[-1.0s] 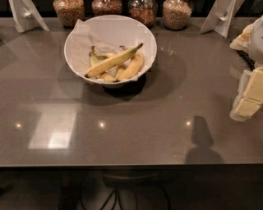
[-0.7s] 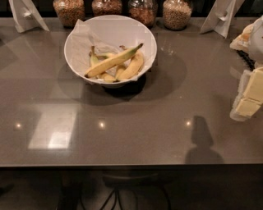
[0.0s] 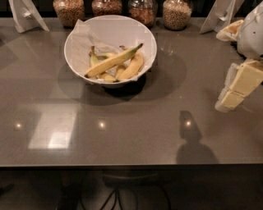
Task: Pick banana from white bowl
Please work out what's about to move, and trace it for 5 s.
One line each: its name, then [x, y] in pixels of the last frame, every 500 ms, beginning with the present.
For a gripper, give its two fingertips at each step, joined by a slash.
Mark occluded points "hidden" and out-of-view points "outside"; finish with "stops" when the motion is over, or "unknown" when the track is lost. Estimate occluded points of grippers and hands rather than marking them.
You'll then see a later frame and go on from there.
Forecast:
robot gripper: [220, 108]/[217, 36] [199, 97]/[195, 26] [169, 88]/[160, 20] [145, 82]/[130, 17] [139, 79]/[122, 15] [136, 75]/[120, 17] [131, 67]/[119, 25] [126, 59]/[119, 32] [120, 59]/[115, 39] [116, 63]/[111, 43] [112, 67]/[106, 47]

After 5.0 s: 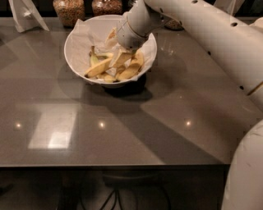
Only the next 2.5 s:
yellow banana with green stem: [114, 61] [114, 61] [114, 61] [114, 60] [116, 56] [120, 51]
robot gripper: [112, 67]/[106, 47] [112, 71]/[106, 54] [113, 71]/[106, 57] [114, 69]/[109, 57] [118, 64]/[113, 51] [122, 60]/[116, 45]

